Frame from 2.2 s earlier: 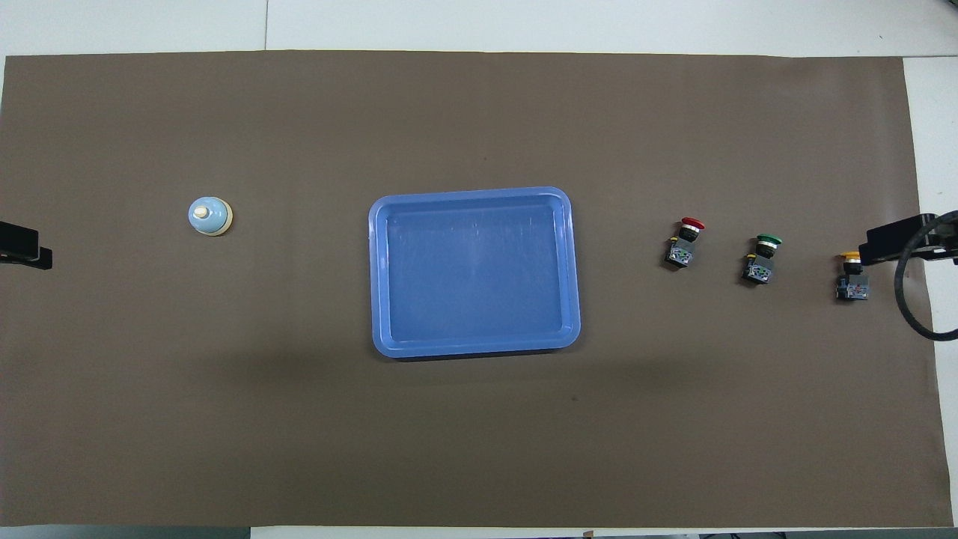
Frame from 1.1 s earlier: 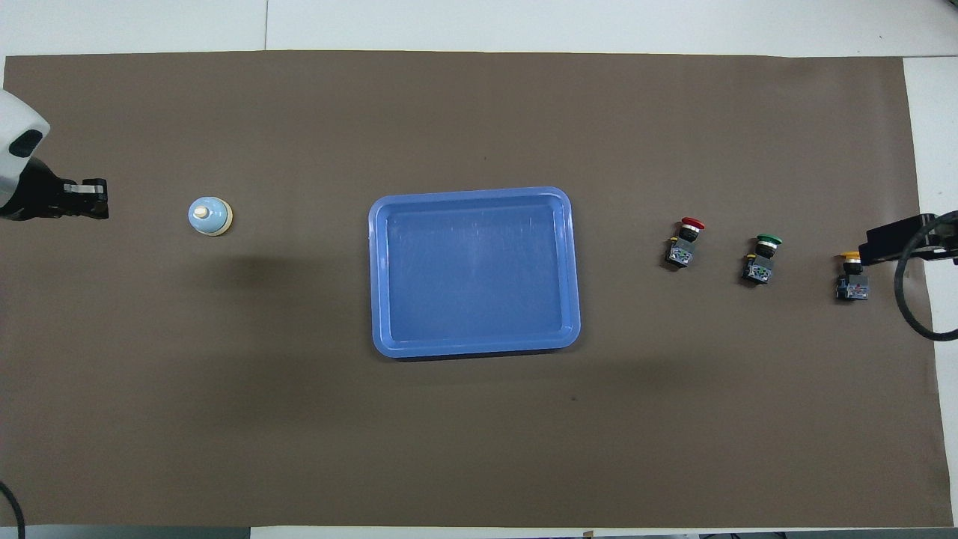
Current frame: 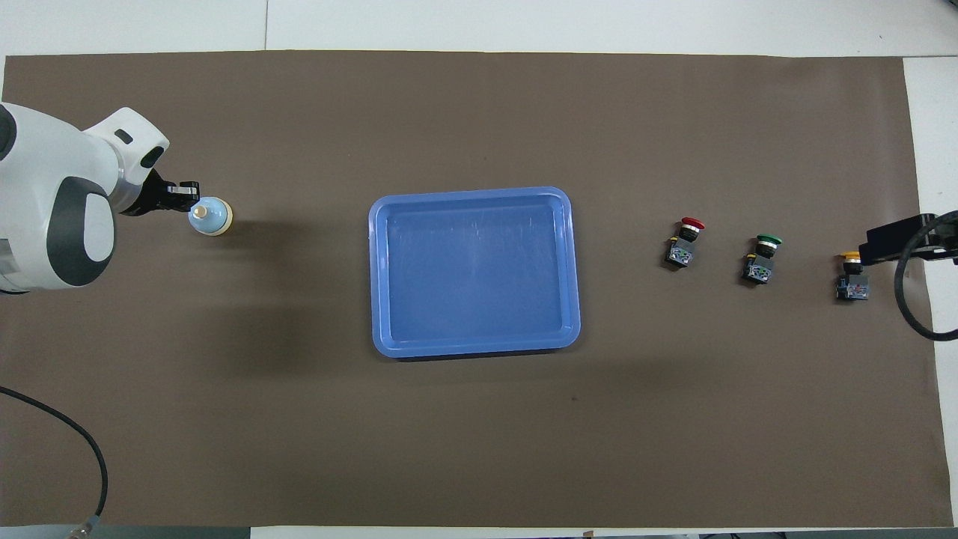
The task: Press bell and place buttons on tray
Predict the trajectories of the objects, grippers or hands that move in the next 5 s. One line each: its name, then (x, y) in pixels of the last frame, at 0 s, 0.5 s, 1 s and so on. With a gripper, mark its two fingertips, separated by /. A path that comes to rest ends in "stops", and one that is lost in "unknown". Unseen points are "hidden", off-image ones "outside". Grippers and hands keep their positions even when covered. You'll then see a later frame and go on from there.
robot's left gripper: (175, 200)/(174, 200) (197, 201)/(196, 201) (187, 200)/(186, 200) (118, 204)/(70, 210) (90, 238)/(9, 248) (76, 263)/outside stops
robot's right gripper: (957, 253)/(869, 254) (957, 253)/(869, 254) (957, 253)/(869, 254) (957, 253)/(869, 254) (957, 253)/(869, 254) (956, 254)/(869, 255) (948, 262)/(862, 263) (865, 247)/(789, 247) (766, 252)/(704, 241) (727, 241)/(672, 229) (707, 240)/(656, 228)

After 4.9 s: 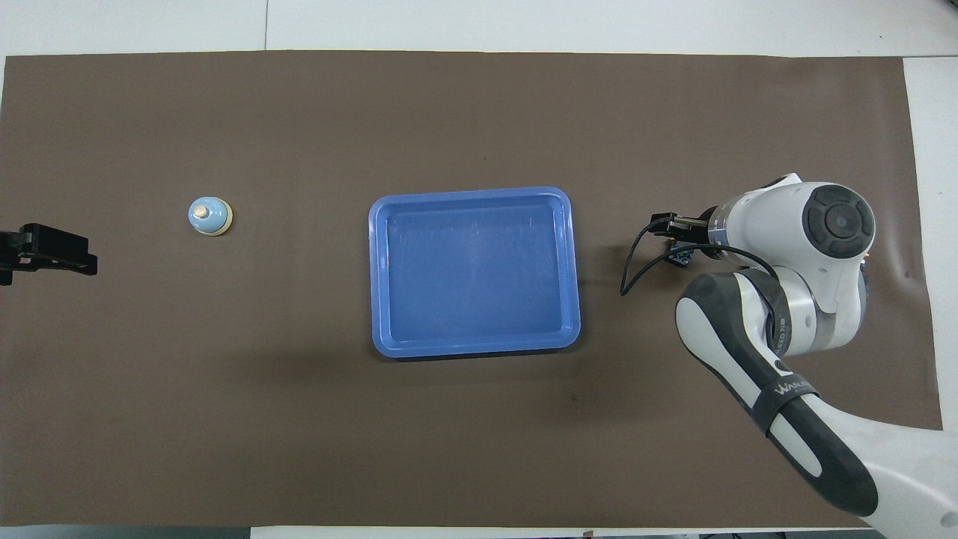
red push button: (684, 243) (684, 243) (683, 243) (674, 240) (617, 222) (528, 258) (520, 272) stops
robot's right gripper: (709, 240)/(657, 228) (699, 240)/(650, 228) (687, 243)/(659, 236) (684, 243)/(662, 238) (617, 219)/(594, 214) (535, 257)/(513, 256) (527, 273)/(505, 271) (553, 272)/(505, 262) (708, 233)/(651, 214) (784, 237)/(729, 220) (790, 250)/(739, 233)

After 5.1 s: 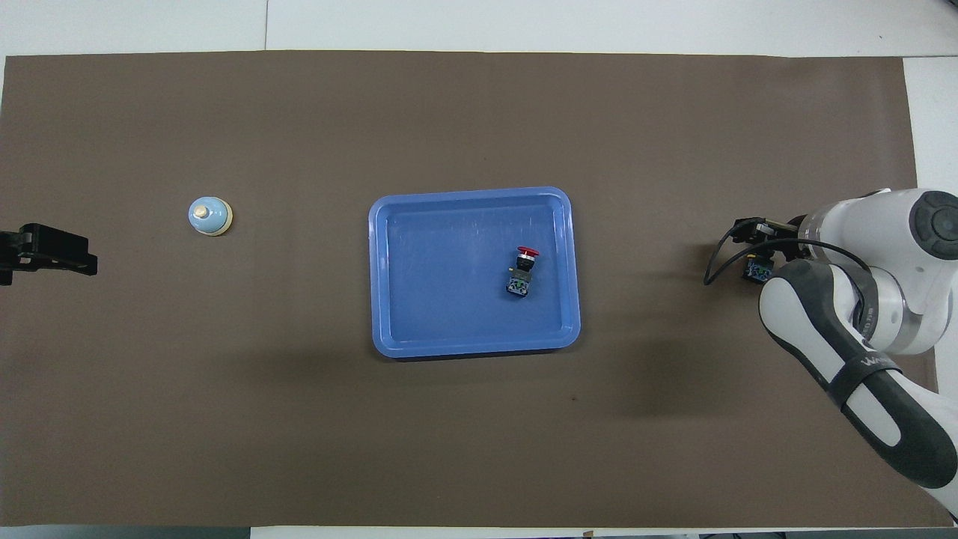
green push button: (762, 259) (756, 258) (741, 246) (668, 233) (539, 248) (471, 269) stops
robot's right gripper: (786, 254)/(736, 236) (767, 255)/(736, 244) (756, 252)/(738, 247) (675, 219)/(655, 212) (538, 246)/(519, 238) (477, 267)/(460, 260) (481, 272)/(461, 264) (496, 270)/(446, 245) (609, 240)/(551, 213) (783, 221)/(716, 208) (887, 237)/(825, 230)

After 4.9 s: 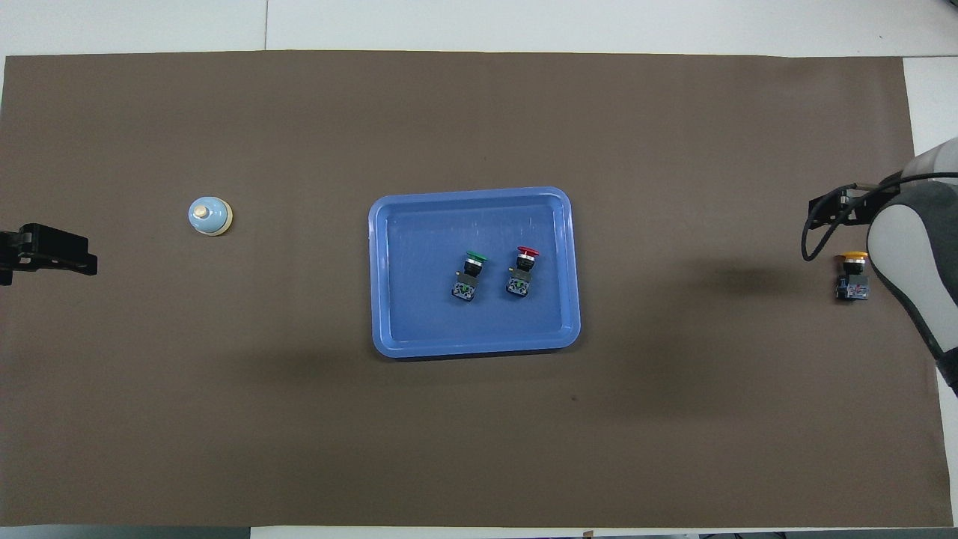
yellow push button: (853, 277) (853, 277) (853, 277) (853, 276) (847, 267) (784, 229) hidden hidden hidden hidden hidden
robot's right gripper: (878, 230)/(815, 223) (905, 259)/(846, 254) (887, 273)/(831, 269) (874, 277)/(834, 275) (860, 272)/(835, 271) (805, 229)/(778, 226) (640, 229)/(612, 222) (498, 254)/(471, 247) (432, 274)/(408, 270) (421, 288)/(397, 286) (437, 284)/(394, 279)

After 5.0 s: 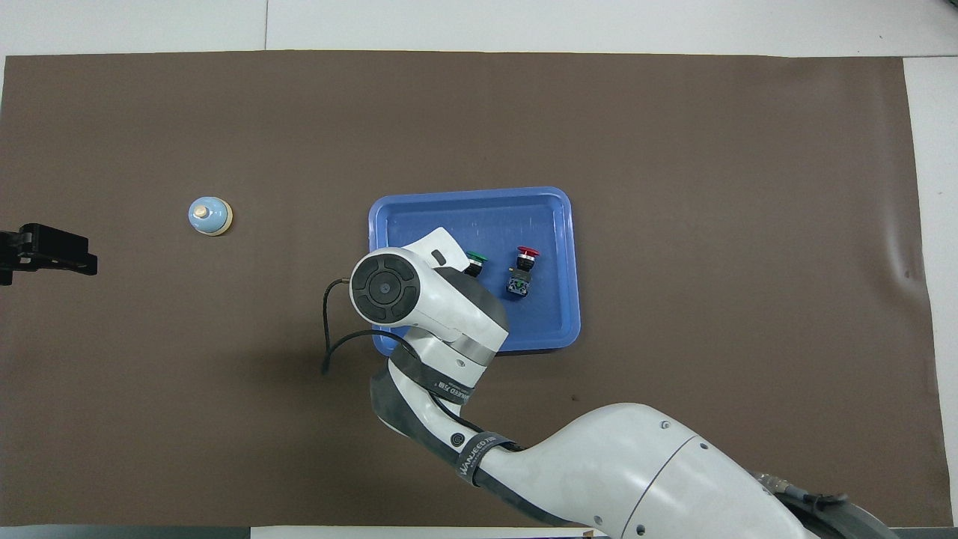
robot's right gripper: (436, 285)/(394, 279) (472, 255)/(415, 235) (647, 205)/(576, 187) (817, 194)/(732, 194) outside/(880, 234) outside/(908, 282) outside/(872, 270) outside/(873, 266) (946, 257)/(861, 259) stops

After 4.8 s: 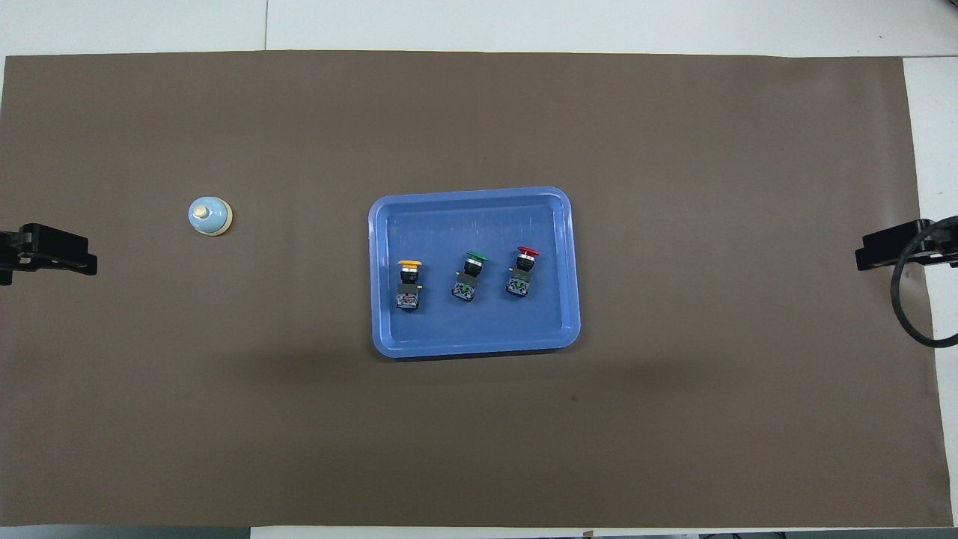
robot's left gripper: (76, 265)/outside (76, 265)/outside (76, 264)/outside (71, 235)/(17, 242) (122, 205)/(121, 206) (160, 200)/(159, 200) (171, 197)/(170, 197) (188, 197)/(188, 197) (186, 196)/(186, 196) (110, 178)/(105, 179) (39, 227)/outside

